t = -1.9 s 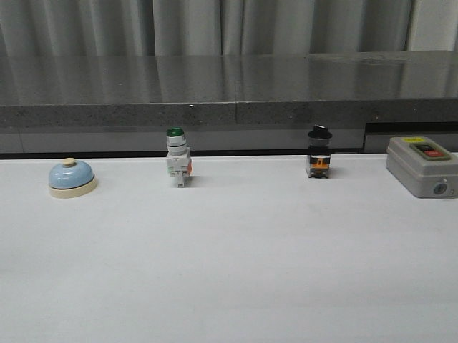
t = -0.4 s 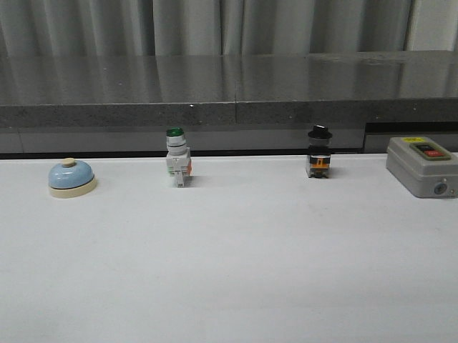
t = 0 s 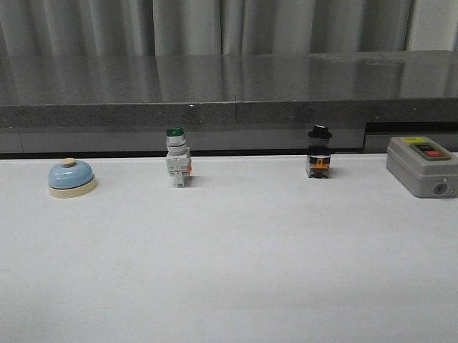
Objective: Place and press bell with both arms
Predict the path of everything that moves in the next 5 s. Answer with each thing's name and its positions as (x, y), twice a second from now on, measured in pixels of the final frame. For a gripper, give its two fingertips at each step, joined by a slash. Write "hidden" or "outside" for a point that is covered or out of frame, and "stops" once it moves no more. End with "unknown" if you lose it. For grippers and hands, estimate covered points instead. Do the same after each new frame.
blue bell with cream base: (72, 179) (72, 179) (72, 179) (72, 179) (72, 179) (72, 179) (72, 179) (70, 179) (68, 124) (139, 106) (224, 158)
robot's left gripper: outside outside outside outside/(37, 103) (32, 144)/(80, 139) (44, 178)/(90, 175) (47, 184)/(93, 181) (63, 189)/(93, 188) (50, 140)/(82, 139) (120, 90)/(153, 89) (227, 172)/(261, 178)

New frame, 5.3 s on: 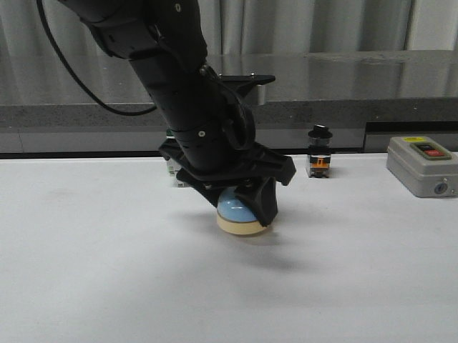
blue bell with cream base: (244, 210) (250, 218) (256, 225) stops
robot's left gripper: (235, 214)/(270, 224) (235, 228)/(270, 239) (230, 229)/(282, 245) (233, 170)/(288, 180) (130, 38)/(183, 29) outside outside stops

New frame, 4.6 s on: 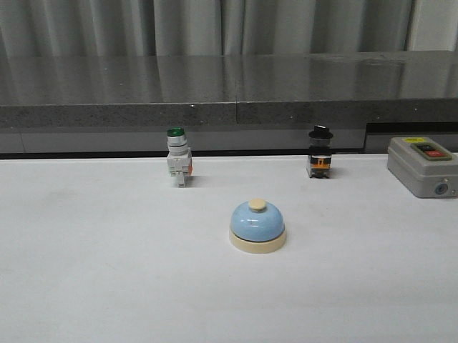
robot's right gripper: outside outside outside outside outside outside outside outside (383, 115)/(383, 115) (297, 147)/(297, 147) (291, 150)/(291, 150)

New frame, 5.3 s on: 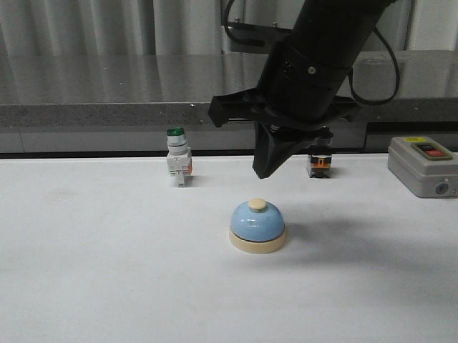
robot's right gripper: (289, 148)/(289, 148) (289, 178)/(289, 178) (285, 140)/(285, 140) (396, 37)/(396, 37) outside stops

